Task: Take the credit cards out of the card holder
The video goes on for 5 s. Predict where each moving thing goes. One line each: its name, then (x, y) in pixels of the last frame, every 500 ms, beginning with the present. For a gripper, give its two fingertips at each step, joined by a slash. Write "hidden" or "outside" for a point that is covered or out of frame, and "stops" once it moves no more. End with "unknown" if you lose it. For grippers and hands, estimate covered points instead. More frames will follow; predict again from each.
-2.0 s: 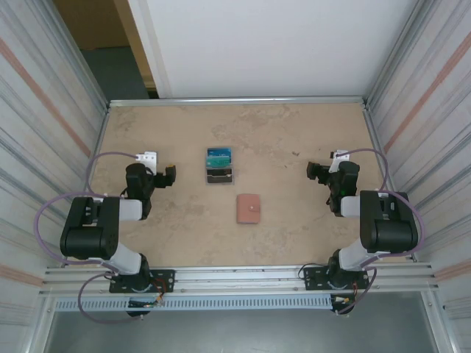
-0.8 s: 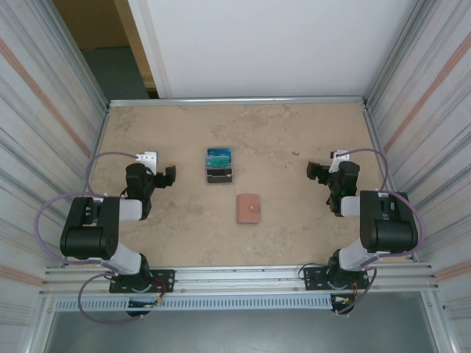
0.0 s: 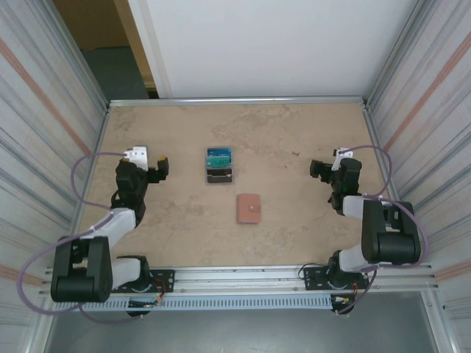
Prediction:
pink leather card holder: (249, 209) (249, 209) (249, 209) (249, 209) (249, 209) (249, 209) (248, 209) (248, 209) (246, 207) (235, 196) (229, 190)
robot's left gripper: (134, 156)/(161, 156) (125, 162)/(152, 156) (144, 171)/(169, 167) (150, 182)/(173, 178) (151, 186)/(174, 180) (151, 188)/(173, 181) (151, 187)/(174, 181) (150, 184)/(172, 177) (163, 174)/(185, 169) (194, 177)/(213, 175) (210, 179)/(224, 178)
robot's right gripper: (318, 160)/(343, 163) (318, 151)/(344, 156) (291, 176)/(318, 181) (254, 202)/(280, 203) (242, 204)/(267, 206) (238, 206)/(263, 208) (232, 209)/(257, 209) (238, 210)/(255, 210) (237, 209)/(253, 206) (226, 197)/(240, 191) (221, 193)/(235, 186)

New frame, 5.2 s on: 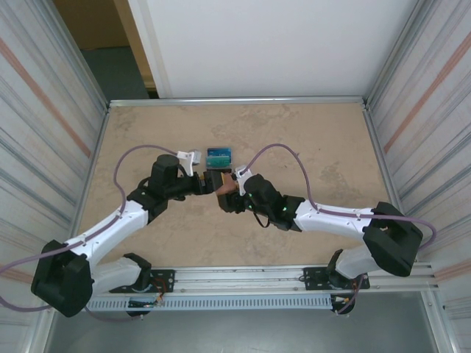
pink leather card holder: (228, 190) (227, 189) (226, 188) (224, 188) (224, 187) (224, 185) (235, 175) (245, 169) (250, 165) (246, 166) (240, 170)
robot's left gripper: (212, 178)/(225, 177) (220, 176)/(225, 175) (222, 177)/(224, 177) (220, 173)/(221, 175) (222, 171)/(223, 173) (222, 168)/(224, 170) (207, 159)/(217, 166) (205, 171)/(217, 177) (222, 183)/(231, 189) (229, 179)/(235, 185) (234, 177)/(237, 181)
robot's right gripper: (219, 194)/(233, 187) (218, 193)/(231, 186) (217, 189)/(236, 179) (230, 186)/(242, 175) (225, 193)/(230, 185) (226, 190)/(228, 188) (236, 180)/(238, 178) (253, 170)/(255, 169) (250, 170)/(252, 170) (246, 171)/(248, 171) (241, 176)/(242, 176)

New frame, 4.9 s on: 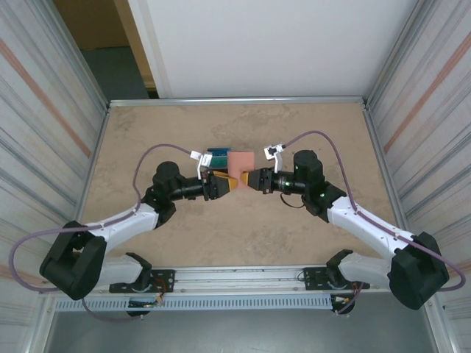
robot's right gripper: (242, 175)/(244, 175) (239, 178)/(242, 176) (246, 174)/(256, 171) (239, 173)/(249, 171) (235, 172)/(244, 171) (233, 172)/(243, 171) (237, 170)/(242, 170) (244, 169)/(244, 169) (249, 167)/(260, 168) (242, 166)/(262, 165) (247, 168)/(256, 167)

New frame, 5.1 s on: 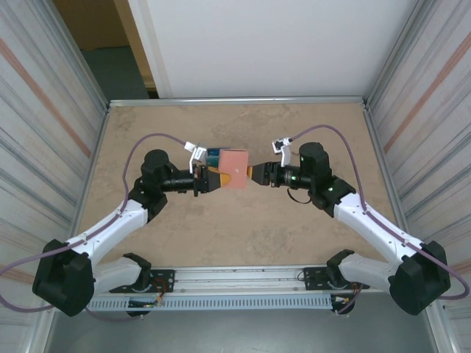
pink leather card holder: (233, 168) (234, 169) (236, 169) (238, 170) (240, 172) (242, 174) (243, 174) (245, 173) (247, 173) stops
robot's left gripper: (229, 175)/(230, 177) (230, 174)/(230, 176) (233, 177)/(233, 178) (236, 178)/(237, 182) (235, 176)/(240, 184) (239, 177)/(247, 186) (237, 179)/(243, 183) stops
robot's right gripper: (248, 169)/(255, 168) (248, 171)/(252, 168) (247, 170)/(250, 168) (243, 175)/(243, 175) (253, 174)/(254, 174) (255, 173)/(256, 173) (257, 172)/(258, 172) (256, 173)/(259, 173) (247, 177)/(264, 172) (244, 179)/(264, 173) (249, 174)/(265, 171)

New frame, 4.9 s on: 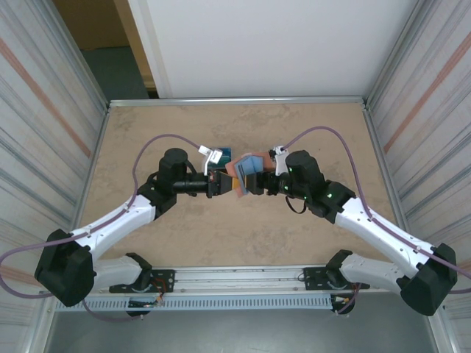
pink leather card holder: (250, 172) (250, 173) (250, 172) (250, 172) (247, 178) (244, 185) (240, 192) (238, 202) (237, 209) (240, 210) (242, 210)
robot's left gripper: (240, 181)/(240, 181) (241, 181)/(241, 181) (241, 179)/(241, 180) (241, 179)/(241, 180) (240, 179)/(240, 179) (221, 180)/(230, 184) (193, 184)/(214, 184) (194, 191)/(216, 193) (201, 204)/(224, 210) (206, 203)/(228, 209) (210, 202)/(227, 207)
robot's right gripper: (247, 176)/(265, 172) (255, 172)/(264, 170) (251, 176)/(266, 171) (256, 174)/(264, 172) (263, 172)/(265, 172) (260, 179)/(262, 179) (250, 193)/(252, 194) (244, 203)/(246, 203) (244, 208)/(246, 209) (248, 207)/(256, 209) (270, 204)/(283, 206)

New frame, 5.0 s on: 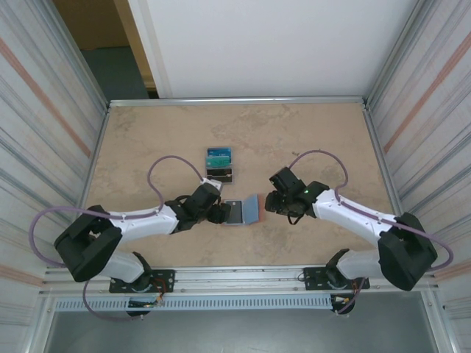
robot's left gripper: (210, 202)/(227, 207) (216, 204)/(230, 208) (220, 206)/(232, 209) (224, 210)/(233, 212) stops
robot's right gripper: (270, 204)/(283, 207) (251, 197)/(260, 197) (248, 204)/(252, 205) (248, 204)/(251, 205) (246, 211)/(249, 212) (244, 210)/(247, 211) (243, 211)/(245, 212) stops

